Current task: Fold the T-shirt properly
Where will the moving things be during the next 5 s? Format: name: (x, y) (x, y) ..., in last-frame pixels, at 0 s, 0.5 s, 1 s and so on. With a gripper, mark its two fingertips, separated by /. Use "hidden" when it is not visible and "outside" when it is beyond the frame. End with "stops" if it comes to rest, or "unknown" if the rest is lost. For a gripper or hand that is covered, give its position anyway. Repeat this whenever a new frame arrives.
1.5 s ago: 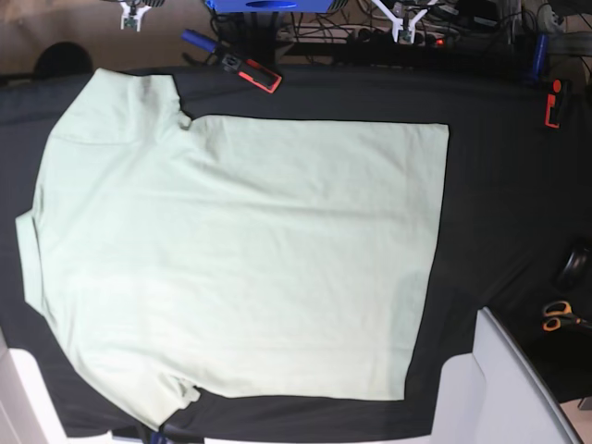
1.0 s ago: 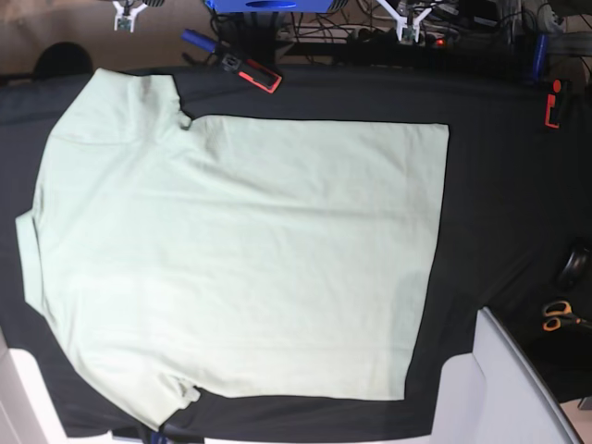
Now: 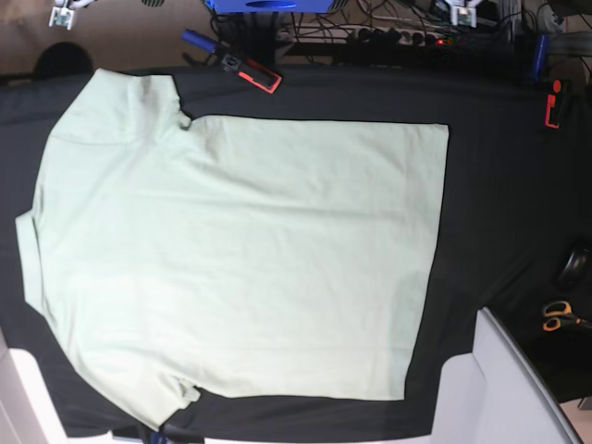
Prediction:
robot's left gripper: (452, 5)/(452, 5) (497, 91)/(497, 91) (502, 133)/(501, 133) (500, 132)/(500, 132) (501, 132)/(501, 132) (501, 130)/(501, 130) (499, 125)/(498, 124) (516, 119)/(485, 125) (475, 119)/(444, 128) (470, 118)/(441, 130) (443, 138)/(413, 148)
robot's right gripper: (87, 0)/(87, 0) (52, 65)/(52, 65) (85, 124)/(85, 124) (99, 116)/(73, 106) (95, 101)/(70, 87) (104, 102)/(89, 93) (106, 95)/(105, 95) stops

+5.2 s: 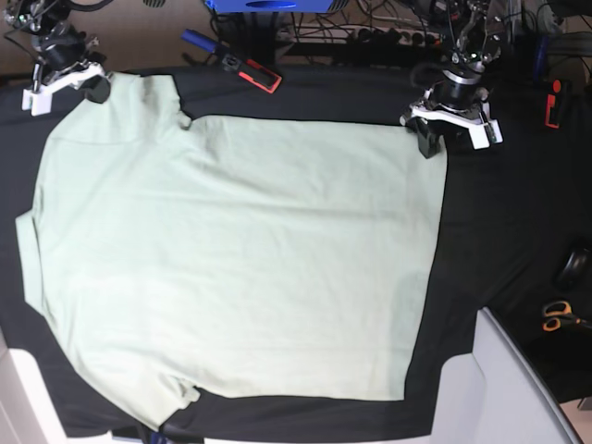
pale green T-shirt: (225, 250) (224, 248) (224, 247) (224, 245) (223, 248) (220, 257) (218, 266) (220, 267) (219, 256) (217, 269) (217, 281)
robot's left gripper: (433, 139)/(417, 144) (420, 131)/(419, 132) (420, 129)/(418, 129) (436, 136)/(435, 136) (431, 137)/(430, 137) (416, 170)/(414, 171) (407, 189)/(405, 190) (428, 179)/(426, 180) (428, 160)/(426, 161) (432, 185)/(430, 186) (431, 204)/(430, 205)
robot's right gripper: (105, 95)/(104, 94) (105, 94)/(104, 94) (92, 103)/(91, 103) (75, 125)/(74, 124) (62, 143)/(61, 143) (52, 170)/(51, 170) (42, 181)/(41, 181) (45, 156)/(44, 156) (49, 127)/(48, 127) (41, 171)/(40, 170) (42, 199)/(41, 199)

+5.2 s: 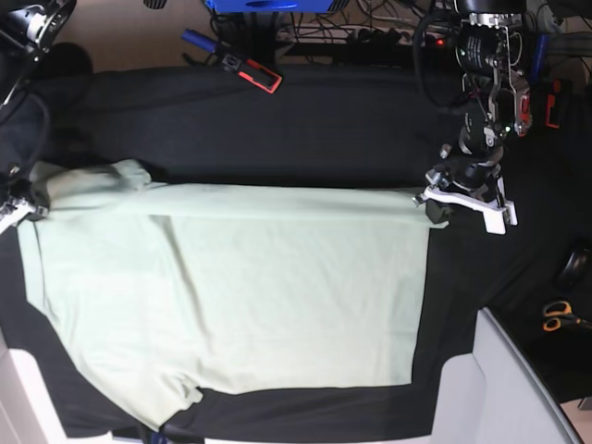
pale green T-shirt: (217, 286) (215, 288) (215, 290) (215, 295) (215, 297) stops
robot's left gripper: (431, 213)/(429, 214) (429, 231)/(428, 232) (426, 238)/(425, 239) (429, 254)/(428, 254) (426, 257)/(425, 258) (423, 261)/(422, 262) (415, 267)/(414, 268) (416, 272)/(415, 273) (417, 280)/(416, 281) (467, 278)/(438, 290) (467, 197)/(440, 210)
robot's right gripper: (45, 208)/(44, 208) (71, 222)/(70, 222) (74, 234)/(73, 233) (70, 252)/(69, 252) (74, 263)/(73, 262) (80, 268)/(79, 267) (78, 279)/(77, 278) (88, 298)/(87, 298) (90, 294)/(86, 292) (56, 290)/(29, 279) (54, 194)/(39, 172)

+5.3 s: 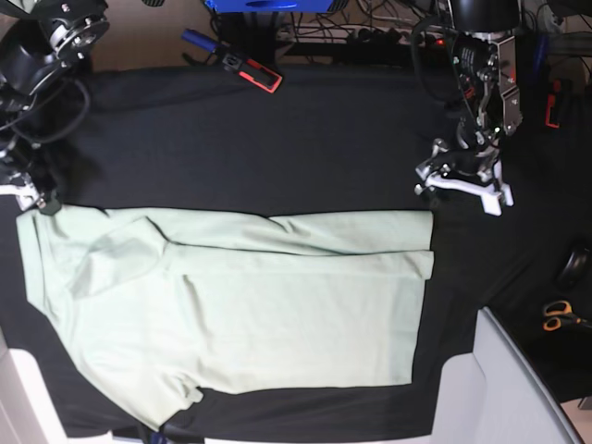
robot's left gripper: (450, 181)/(425, 197) (439, 185)/(415, 201) (439, 189)/(414, 206) (428, 204)/(404, 221) (442, 193)/(412, 223) (445, 207)/(418, 239) (430, 197)/(399, 228) (423, 216)/(392, 247) (428, 201)/(398, 233) (441, 207)/(414, 241) (431, 218)/(405, 252)
robot's right gripper: (58, 207)/(46, 183) (64, 232)/(54, 207) (60, 231)/(58, 226) (71, 222)/(71, 221) (63, 220)/(62, 220) (66, 215)/(65, 214) stops

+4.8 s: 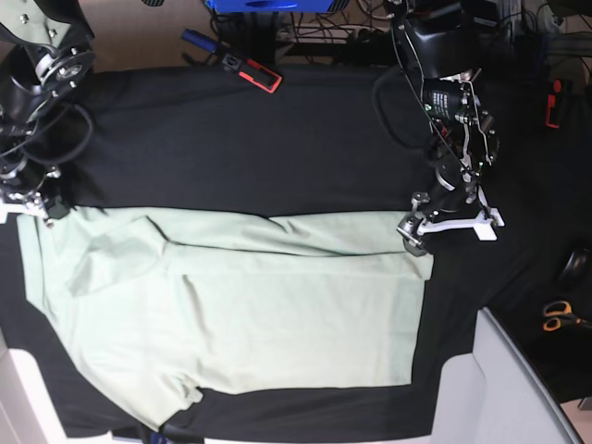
pale green T-shirt: (216, 302) (216, 302) (216, 302) (217, 300) (219, 296) (221, 294) (221, 293) (221, 293) (219, 289) (225, 265) (231, 235)
robot's left gripper: (434, 213)/(408, 247) (424, 228)/(399, 263) (410, 226)/(398, 243) (403, 228)/(402, 230) (412, 213)/(410, 215) (414, 214)/(412, 216) (414, 215)/(412, 217) (414, 215)/(413, 217) (412, 212)/(411, 214) (429, 189)/(428, 190) (444, 154)/(442, 156)
robot's right gripper: (66, 214)/(65, 213) (66, 214)/(65, 213) (65, 214)/(65, 213) (66, 214)/(65, 213) (64, 199)/(64, 198) (62, 213)/(57, 190) (52, 216)/(47, 192) (66, 219)/(65, 216) (62, 200)/(61, 199) (58, 178)/(58, 177) (56, 149)/(55, 148)

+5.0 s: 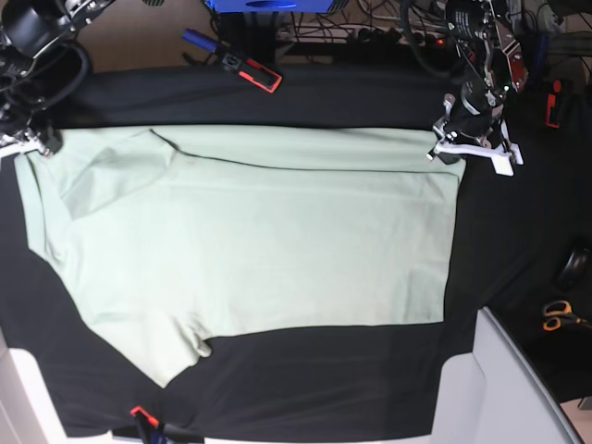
pale green T-shirt: (231, 235) (234, 213) (238, 201) (239, 196) stops
robot's left gripper: (444, 154)/(442, 156) (443, 122)/(442, 123) (449, 111)/(448, 113) (449, 101)/(447, 102) (506, 86)/(488, 105) (524, 118)/(524, 118) (534, 115)/(534, 116) (534, 115)/(534, 115) (534, 115)/(534, 115) (530, 109)/(529, 109) (530, 116)/(530, 116)
robot's right gripper: (56, 149)/(55, 148) (53, 130)/(53, 130) (55, 119)/(54, 119) (57, 113)/(54, 109) (33, 106)/(21, 92) (75, 115)/(75, 115) (110, 117)/(109, 117) (123, 127)/(123, 127) (119, 146)/(119, 146) (123, 173)/(123, 173) (97, 171)/(97, 171)

